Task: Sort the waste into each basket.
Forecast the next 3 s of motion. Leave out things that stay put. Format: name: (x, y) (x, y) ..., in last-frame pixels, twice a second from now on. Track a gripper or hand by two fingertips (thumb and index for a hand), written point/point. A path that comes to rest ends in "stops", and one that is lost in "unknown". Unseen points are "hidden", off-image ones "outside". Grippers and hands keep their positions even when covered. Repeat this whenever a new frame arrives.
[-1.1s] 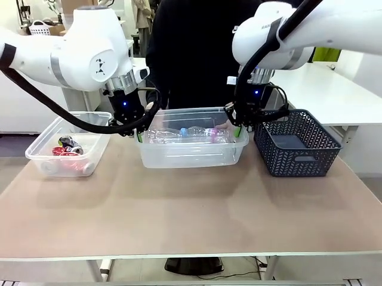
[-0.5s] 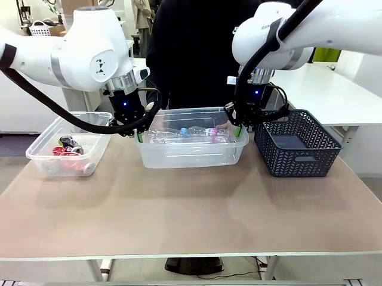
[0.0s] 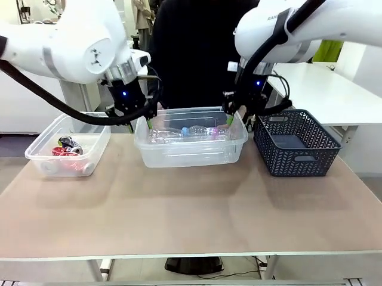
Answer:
large clear plastic bin: (191, 138) (191, 137) (191, 136) (193, 134) (198, 128) (195, 119) (168, 118)
clear bottle with blue cap: (206, 133) (207, 132) (207, 132) (209, 130) (214, 124) (209, 118) (174, 122)
clear crumpled plastic bottle: (174, 136) (175, 136) (175, 135) (177, 133) (182, 126) (181, 117) (160, 116)
hand on the left: (159, 110)/(158, 125) (162, 109)/(159, 124) (162, 109)/(160, 123) (163, 108)/(162, 122) (164, 105)/(167, 116) (167, 95)/(167, 106) (159, 95)/(152, 99)
hand on the right: (230, 108)/(217, 127) (232, 107)/(218, 127) (232, 107)/(218, 126) (233, 105)/(220, 125) (236, 100)/(227, 120) (232, 93)/(233, 117) (207, 92)/(212, 129)
robot's left gripper: (150, 129)/(135, 132) (157, 123)/(128, 128) (157, 128)/(128, 132) (158, 126)/(129, 131) (145, 120)/(113, 125) (123, 145)/(91, 144) (106, 107)/(86, 125)
robot's right gripper: (248, 124)/(226, 122) (255, 116)/(229, 115) (257, 122)/(230, 120) (257, 119)/(230, 118) (264, 119)/(235, 111) (285, 133)/(254, 128) (293, 106)/(277, 72)

